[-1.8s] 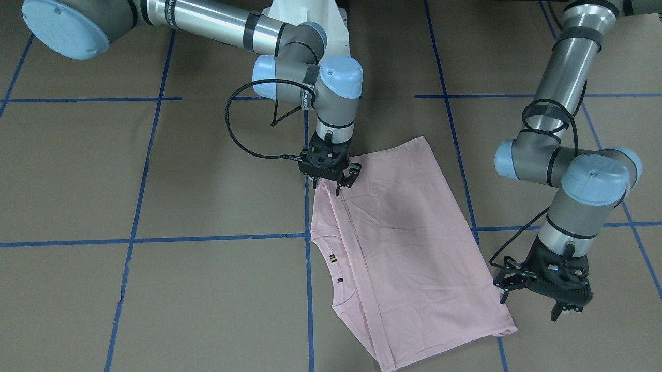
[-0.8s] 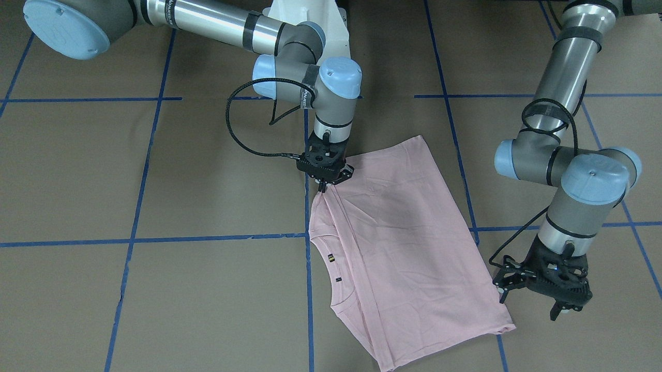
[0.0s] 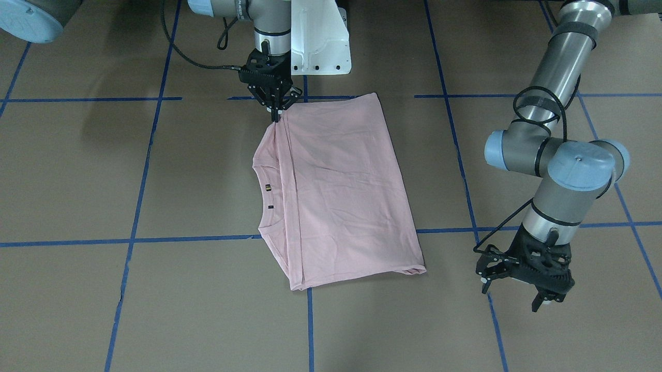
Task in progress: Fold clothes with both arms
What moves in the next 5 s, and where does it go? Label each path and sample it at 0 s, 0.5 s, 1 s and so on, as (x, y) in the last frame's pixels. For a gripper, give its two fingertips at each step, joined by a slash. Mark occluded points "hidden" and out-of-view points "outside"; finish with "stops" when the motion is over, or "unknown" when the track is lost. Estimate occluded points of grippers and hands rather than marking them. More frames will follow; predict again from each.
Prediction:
pink T-shirt: (337, 192) (335, 190) (332, 188) (330, 186) (330, 186) (330, 186) (330, 186) (328, 183) (319, 165) (310, 147) (308, 150)
robot's left gripper: (533, 309)/(487, 292) (483, 254)/(443, 239) (429, 140)/(396, 130) (386, 94)/(364, 94) (375, 87)/(357, 89) (374, 91)/(361, 92) (376, 94)/(363, 95) (372, 95)/(367, 96) (366, 90)/(365, 90) (363, 60)/(362, 60) (355, 34)/(355, 34)
robot's right gripper: (277, 123)/(276, 123) (273, 110)/(272, 110) (272, 111)/(271, 111) (272, 112)/(271, 112) (272, 112)/(271, 112) (271, 113)/(270, 112) (271, 113)/(270, 113) (271, 113)/(270, 113) (270, 112)/(269, 112) (254, 83)/(253, 83) (246, 67)/(245, 67)

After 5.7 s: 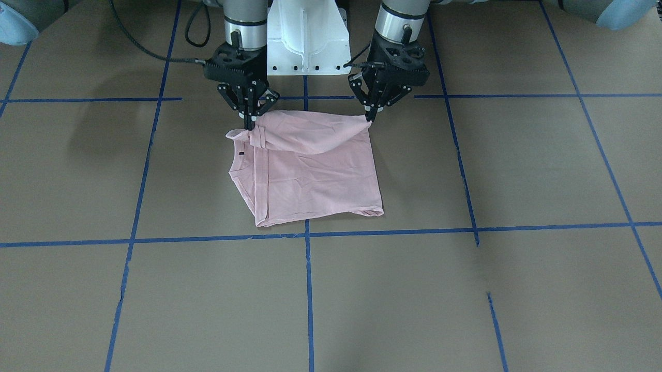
robot's left gripper: (369, 119)/(369, 119) (376, 170)/(375, 170) (403, 201)/(386, 198) (440, 188)/(398, 175) (573, 173)/(521, 154) outside/(639, 137) outside outside outside stops
robot's right gripper: (249, 125)/(248, 125) (254, 179)/(253, 178) (258, 228)/(232, 223) (234, 231)/(190, 228) (76, 234)/(19, 244) outside outside outside stops

